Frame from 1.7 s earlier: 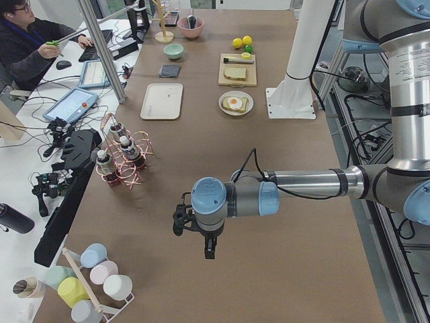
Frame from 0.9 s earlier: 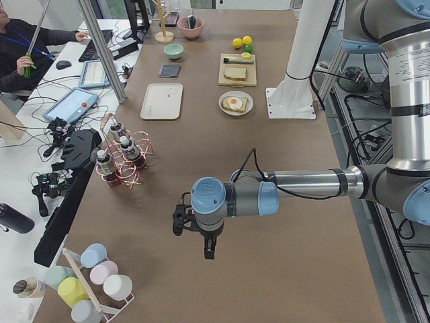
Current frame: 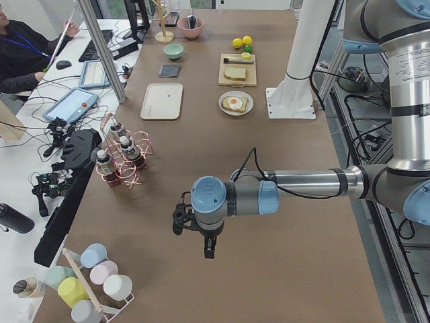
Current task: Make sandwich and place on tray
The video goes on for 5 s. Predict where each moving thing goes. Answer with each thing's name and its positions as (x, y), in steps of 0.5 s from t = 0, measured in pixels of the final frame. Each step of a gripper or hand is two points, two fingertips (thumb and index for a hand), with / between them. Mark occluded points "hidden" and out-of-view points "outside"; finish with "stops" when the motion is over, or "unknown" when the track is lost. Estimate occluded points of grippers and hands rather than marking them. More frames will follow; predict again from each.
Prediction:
robot's left gripper: (211, 251)/(213, 225) (210, 250)/(212, 223) (197, 238)/(202, 212) (166, 207)/(178, 185) (166, 166)/(180, 150) (184, 141)/(193, 125) (199, 116)/(206, 102) (206, 112)/(213, 99) (210, 112)/(217, 99) stops
robot's right gripper: (224, 3)/outside (223, 2)/outside (221, 0)/outside outside (217, 7)/(213, 2) (213, 23)/(211, 18) (214, 39)/(215, 35) (222, 54)/(225, 50) (233, 64)/(234, 60) (238, 66)/(238, 62) (238, 67)/(239, 64)

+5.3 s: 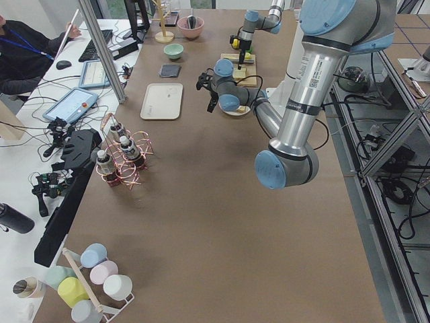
plain bread slice: (235, 74) (235, 74) (235, 76) (235, 79) (235, 82) (235, 86) (236, 89) (236, 93) (236, 95) stops
robot's left gripper: (211, 111)/(217, 98) (211, 111)/(217, 98) (211, 111)/(217, 98) (210, 111)/(217, 98) (209, 112)/(216, 99) (207, 118)/(213, 105) (207, 119)/(213, 106) (207, 119)/(213, 106) (207, 120)/(213, 106) (207, 120)/(213, 107) (211, 121)/(215, 107)
robot's right gripper: (239, 69)/(240, 66) (241, 70)/(241, 68) (240, 70)/(240, 69) (236, 65)/(236, 65) (236, 72)/(236, 72) (242, 84)/(242, 84) (243, 89)/(243, 89) (242, 91)/(242, 91) (241, 93)/(241, 92) (236, 87)/(237, 83) (216, 63)/(219, 57)

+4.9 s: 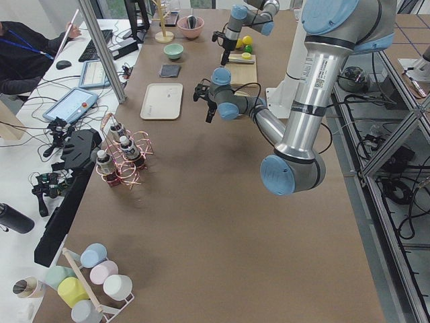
plain bread slice: (236, 98) hidden hidden hidden hidden hidden hidden hidden (192, 86) hidden hidden
round white plate: (236, 103) (236, 103) (236, 103) (236, 103) (236, 103) (236, 103) (227, 101) (211, 96) (194, 92) (176, 94) (163, 96)
bread slice with fried egg: hidden hidden hidden hidden hidden (234, 104) (226, 101) (210, 97) (194, 92) hidden hidden
robot's left gripper: (209, 121)/(214, 108) (217, 117)/(220, 102) (224, 115)/(227, 102) (229, 117)/(232, 104) (233, 119)/(235, 111) (234, 118)/(235, 113) (233, 113)/(233, 112) (219, 104)/(219, 104) (192, 103)/(193, 102) (169, 102)/(169, 102) (160, 106)/(160, 106)
robot's right gripper: (223, 71)/(225, 65) (205, 38)/(205, 32) (204, 10)/(203, 4) outside outside outside outside stops

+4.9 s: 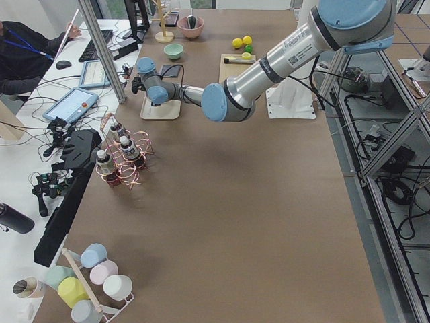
hand on the right: (69, 24)/(76, 28) (69, 24)/(76, 28) (69, 24)/(76, 28) (69, 24)/(76, 28) (69, 24)/(76, 28) (69, 24)/(76, 28) (69, 24)/(76, 28) (69, 24)/(76, 28) (72, 28)/(79, 30) (75, 31)/(83, 32) (78, 35)/(87, 34)
robot's left gripper: (160, 105)/(160, 105) (161, 107)/(161, 106) (157, 109)/(160, 98) (166, 116)/(170, 102) (184, 125)/(189, 108) (188, 156)/(195, 137) (181, 188)/(192, 168) (176, 223)/(189, 201) (197, 251)/(207, 227) stops

